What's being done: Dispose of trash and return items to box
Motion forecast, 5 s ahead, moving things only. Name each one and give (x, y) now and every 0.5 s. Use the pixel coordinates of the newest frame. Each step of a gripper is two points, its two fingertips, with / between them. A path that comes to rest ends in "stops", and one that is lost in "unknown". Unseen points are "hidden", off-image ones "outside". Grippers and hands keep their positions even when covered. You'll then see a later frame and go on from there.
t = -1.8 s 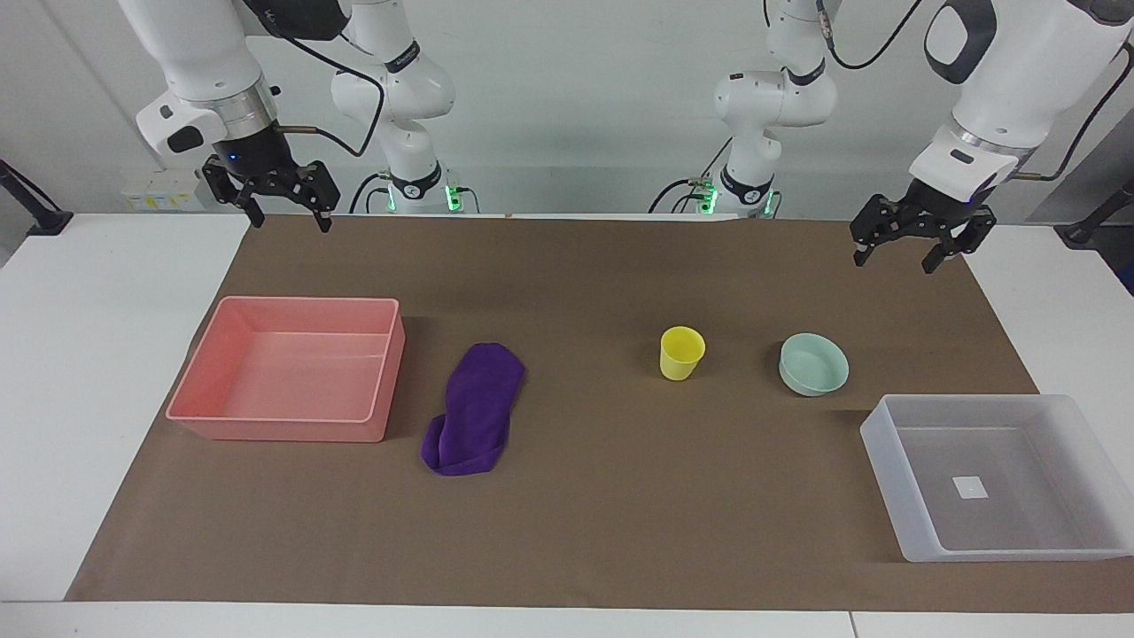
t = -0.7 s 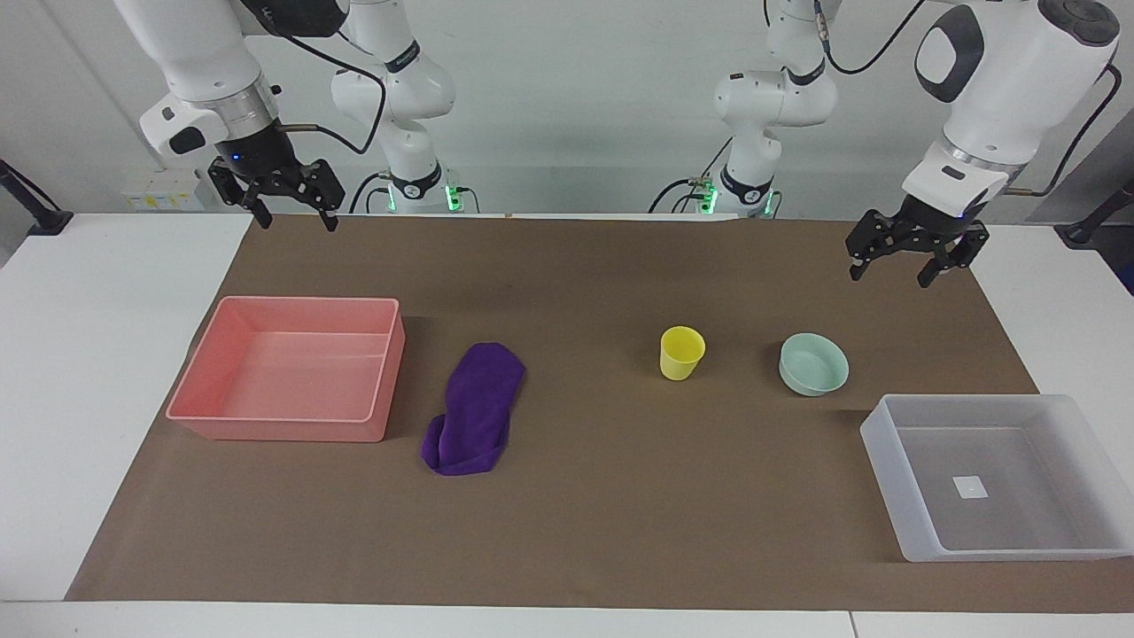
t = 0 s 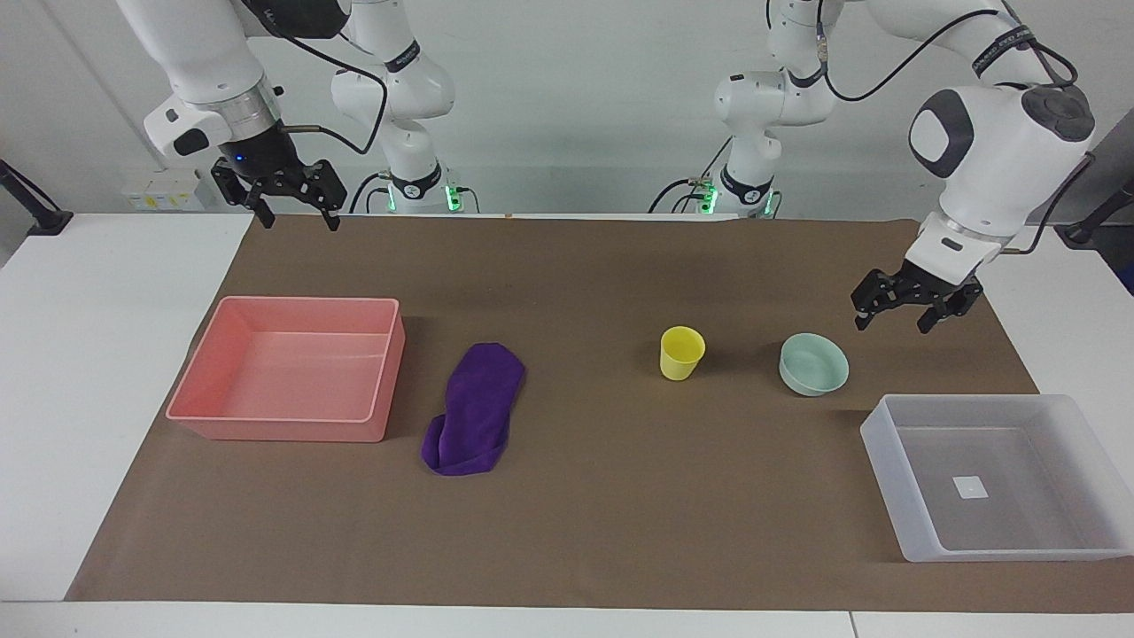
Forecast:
purple cloth: (475, 409) (475, 409) (475, 409) (475, 409) (475, 409) (475, 410) (474, 413) (473, 416) (473, 395) (450, 344) (364, 341)
pale green bowl: (813, 365) (813, 365) (813, 365) (813, 365) (814, 367) (850, 373) (915, 398) (981, 455) (1006, 487) (998, 483) (989, 486)
robot's left gripper: (863, 327)/(921, 329) (847, 360)/(900, 361) (833, 372)/(882, 372) (825, 372)/(866, 371) (835, 374)/(837, 373) (876, 367)/(877, 367) (931, 392)/(933, 392) (1013, 452)/(1015, 451) (1035, 485)/(1036, 485) (1023, 479)/(1025, 479) (1011, 478)/(1020, 476)
robot's right gripper: (272, 223)/(333, 226) (282, 233)/(343, 235) (343, 291)/(401, 292) (400, 354)/(455, 355) (449, 400)/(501, 400) (450, 413)/(500, 412) (459, 418)/(491, 418) (474, 419)/(477, 419) (465, 384)/(468, 385) (438, 327)/(441, 327) (355, 305)/(359, 305)

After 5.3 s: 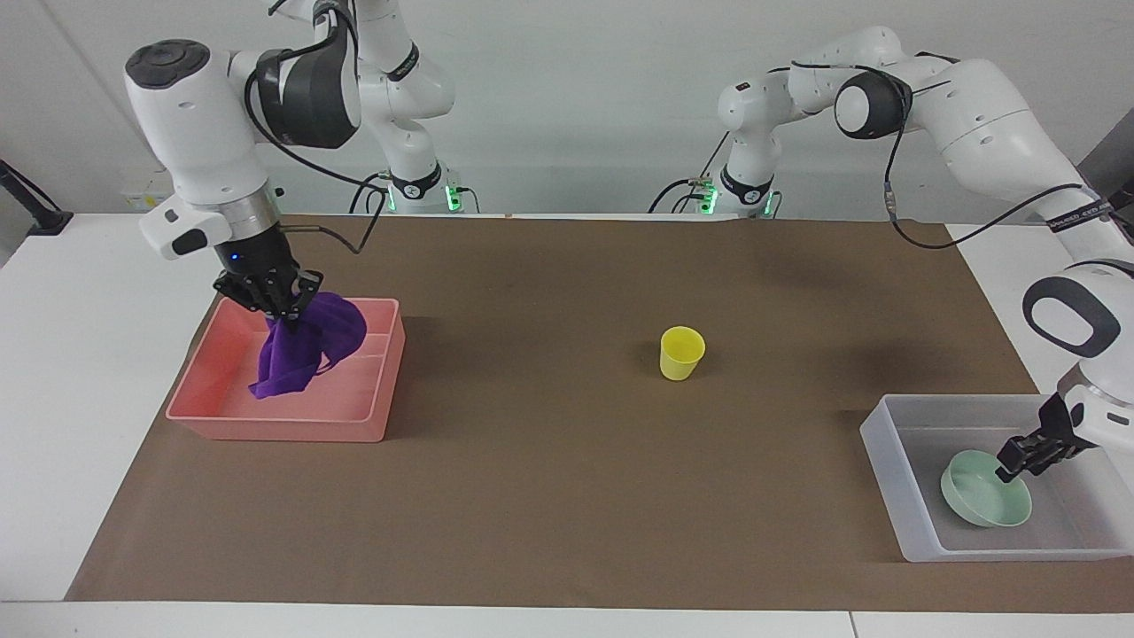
purple cloth: (308, 344) (319, 376) (323, 376) stops
yellow cup: (682, 353) (682, 353) (682, 353) (682, 353) (682, 353) (682, 353) (682, 353) (682, 353) (682, 353) (684, 353) (708, 355)
robot's left gripper: (1007, 478)/(1031, 472) (978, 449)/(1036, 447) (885, 408)/(945, 416) (814, 401)/(871, 409) (779, 404)/(835, 411) (741, 401)/(795, 407) (713, 383)/(764, 387) (710, 356)/(761, 362) (680, 352)/(727, 358) (694, 355)/(717, 356) (715, 356)/(717, 356)
robot's right gripper: (291, 326)/(294, 327) (299, 365)/(303, 365) (306, 369)/(309, 370) (299, 366)/(315, 367) (276, 350)/(330, 354) (263, 296)/(321, 303) (235, 227)/(297, 235) stops

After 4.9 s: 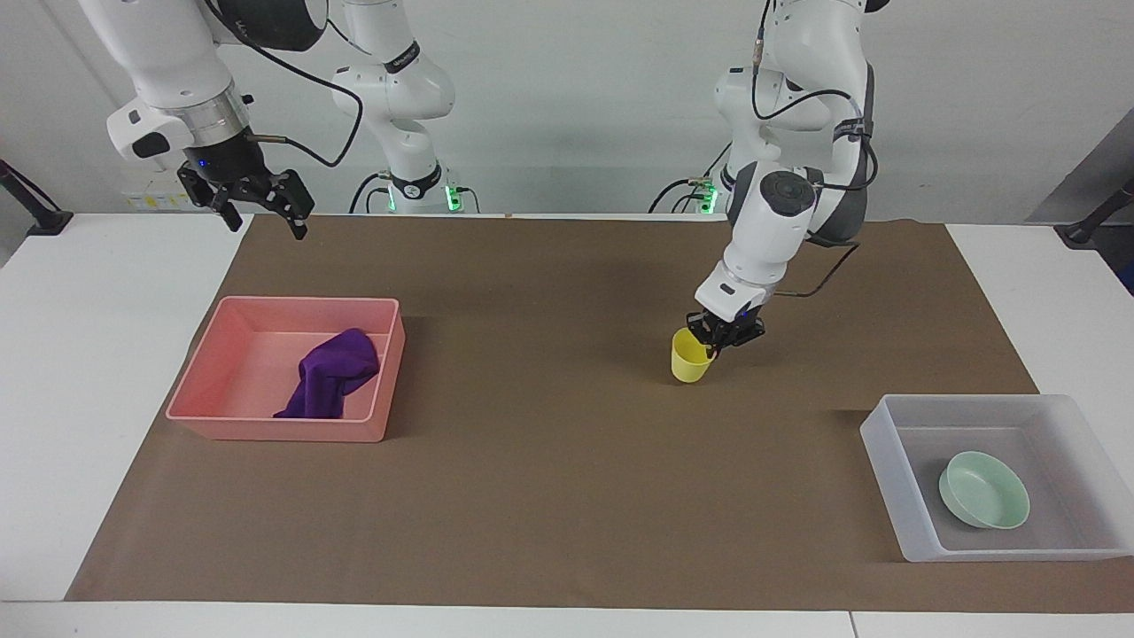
yellow cup: (693, 354) (762, 357) (849, 376) (917, 401) (983, 439) (993, 456) (990, 464) stops
robot's left gripper: (709, 356)/(711, 356) (787, 358)/(788, 358) (869, 374)/(871, 374) (944, 398)/(946, 397) (1006, 432)/(1007, 431) (1015, 455)/(1016, 454) (1020, 463)/(1021, 463) (1006, 462)/(1007, 461) (991, 457)/(996, 454) (1001, 446)/(1035, 431) (929, 387)/(991, 390)

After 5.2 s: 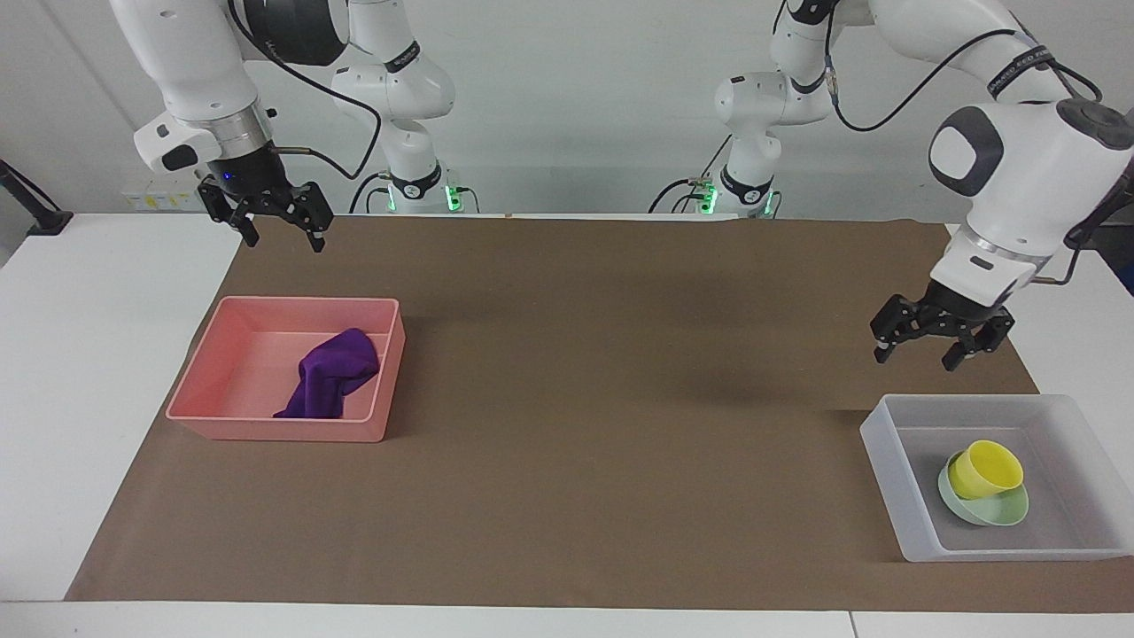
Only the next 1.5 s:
robot's left gripper: (884, 358)/(947, 365) (834, 283)/(898, 292) (852, 255)/(919, 263) (844, 256)/(908, 262)

